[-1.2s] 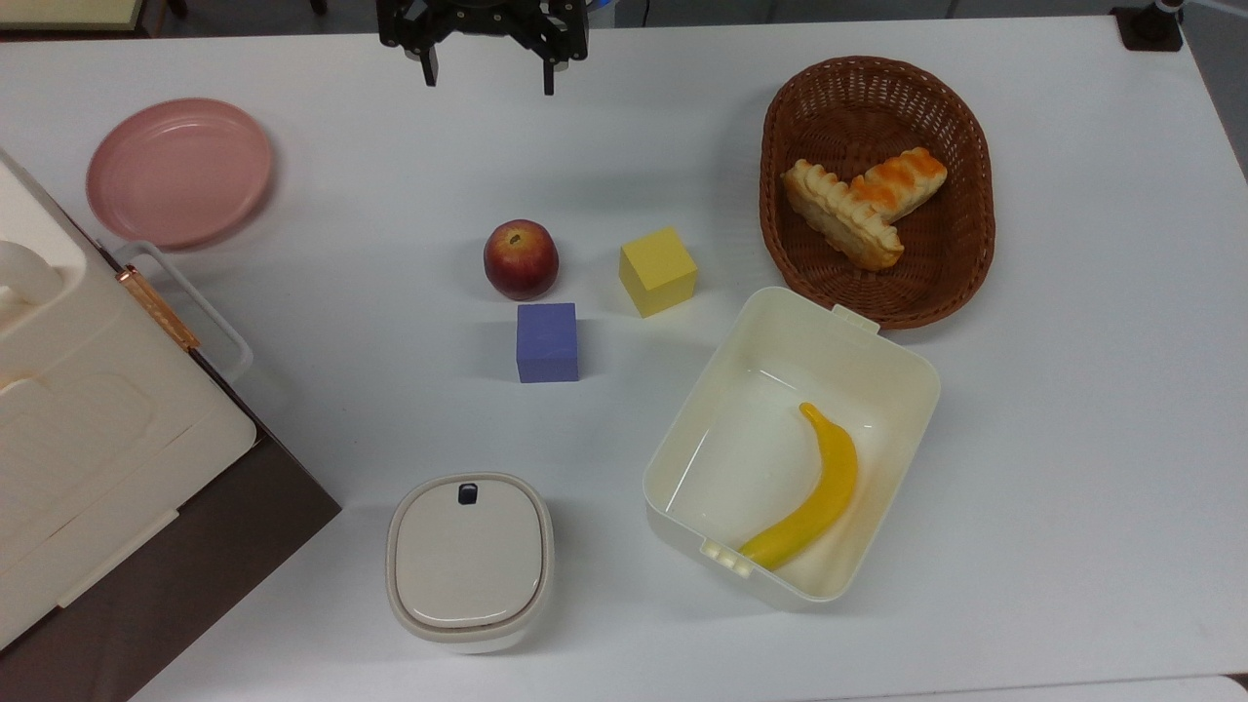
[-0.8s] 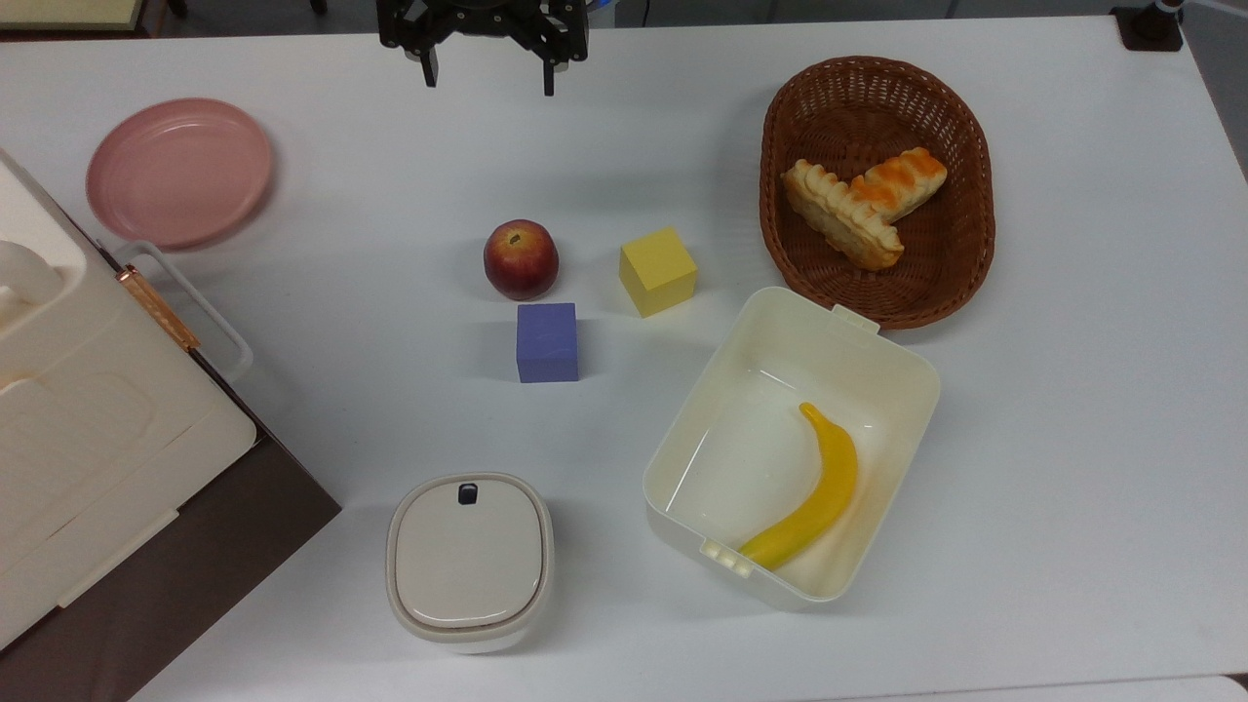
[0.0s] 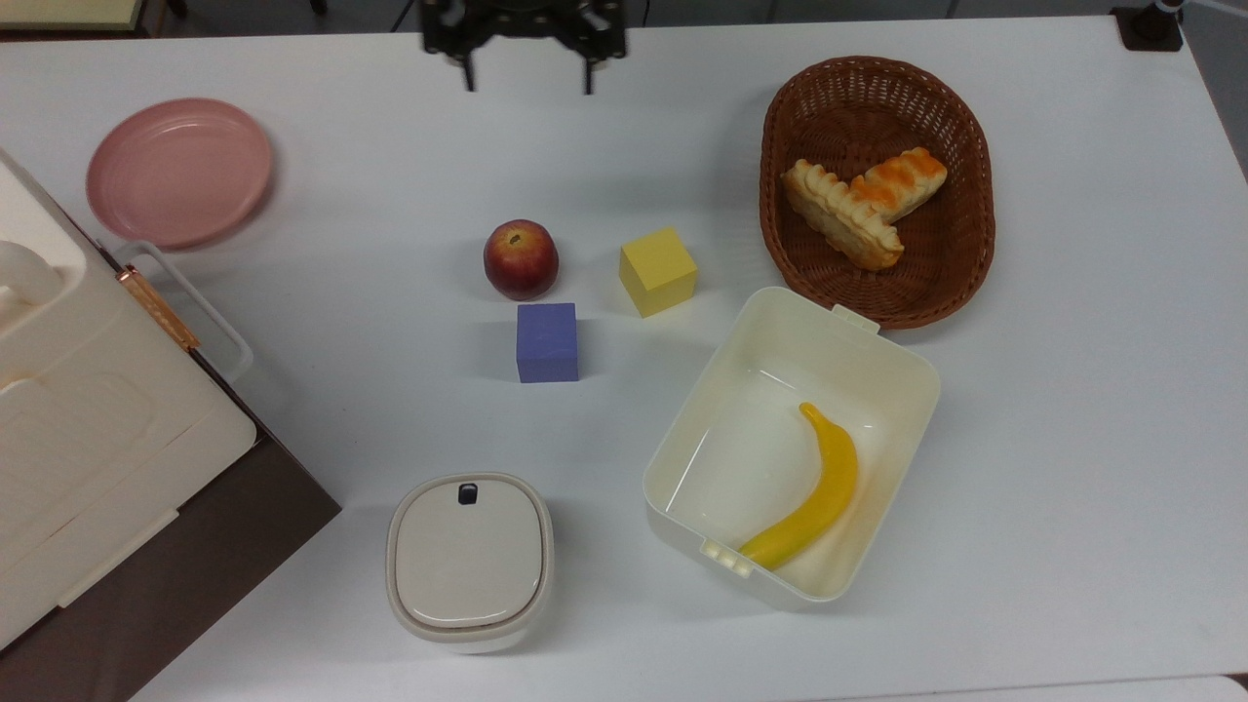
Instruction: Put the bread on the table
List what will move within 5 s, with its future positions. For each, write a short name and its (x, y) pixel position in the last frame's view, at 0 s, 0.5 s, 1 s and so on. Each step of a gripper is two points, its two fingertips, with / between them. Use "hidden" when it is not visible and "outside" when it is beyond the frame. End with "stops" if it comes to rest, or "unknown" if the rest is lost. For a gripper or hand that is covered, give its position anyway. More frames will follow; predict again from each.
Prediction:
long bread with crimped edge: (842, 215) (842, 215) (842, 215) (842, 215) (842, 212) (842, 200) (759, 168) (566, 195) (455, 246) (468, 300) (468, 300)
gripper: (479, 83)/(585, 86) (688, 82)/(785, 61) (815, 164)/(897, 131) (831, 216)/(900, 182) (826, 239)/(879, 213) (844, 220)/(863, 211) (782, 164)/(805, 156) (518, 202)/(548, 195) (396, 206)/(477, 190) (376, 154)/(482, 156) (406, 86)/(513, 99)

